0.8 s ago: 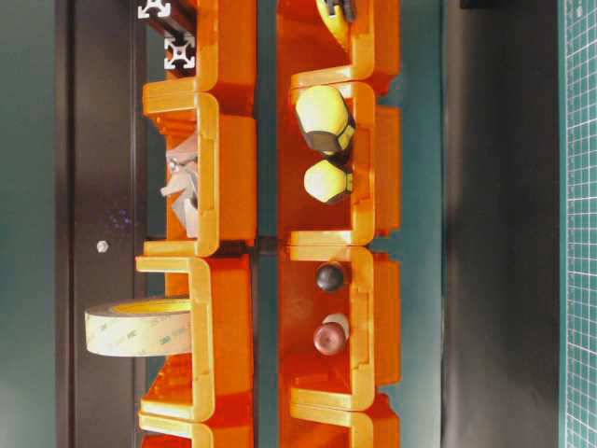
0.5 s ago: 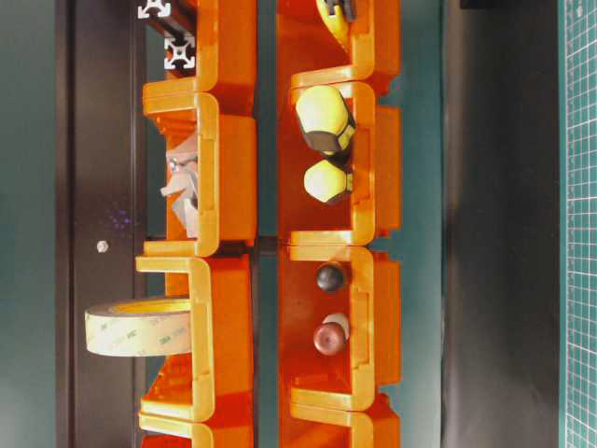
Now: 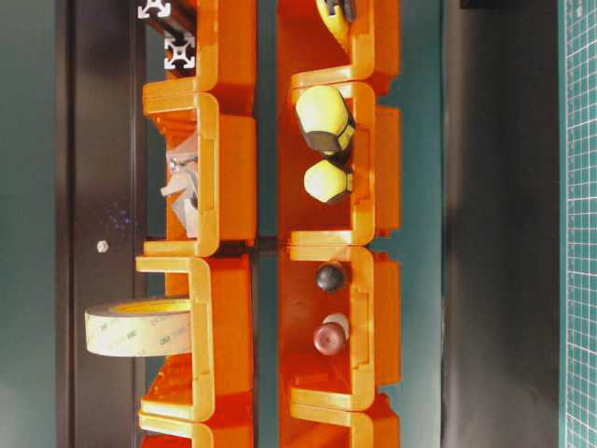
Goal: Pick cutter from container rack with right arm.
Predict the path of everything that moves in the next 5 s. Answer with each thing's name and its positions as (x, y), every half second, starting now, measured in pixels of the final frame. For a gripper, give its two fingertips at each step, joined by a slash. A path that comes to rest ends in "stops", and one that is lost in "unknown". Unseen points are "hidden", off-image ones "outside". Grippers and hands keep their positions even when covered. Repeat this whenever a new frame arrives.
yellow utility cutter: (336, 17) (336, 17) (336, 17) (336, 17) (336, 17) (336, 17) (325, 17) (294, 18) (190, 17) (311, 54) (468, 169)

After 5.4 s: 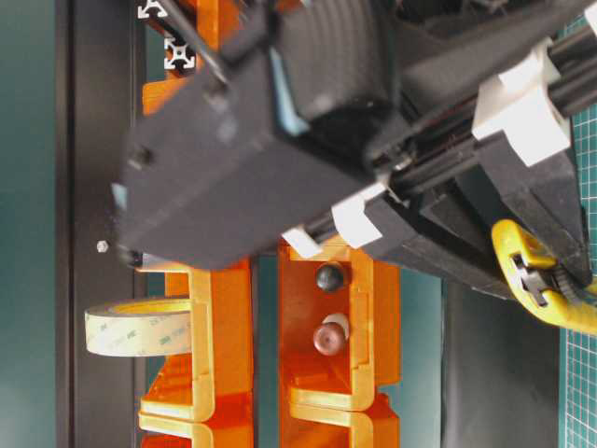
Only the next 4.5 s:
black robot gripper: (534, 299)/(584, 282) (571, 266)/(593, 254) (595, 236)/(595, 224) (566, 194)/(569, 176) outside outside outside outside outside outside

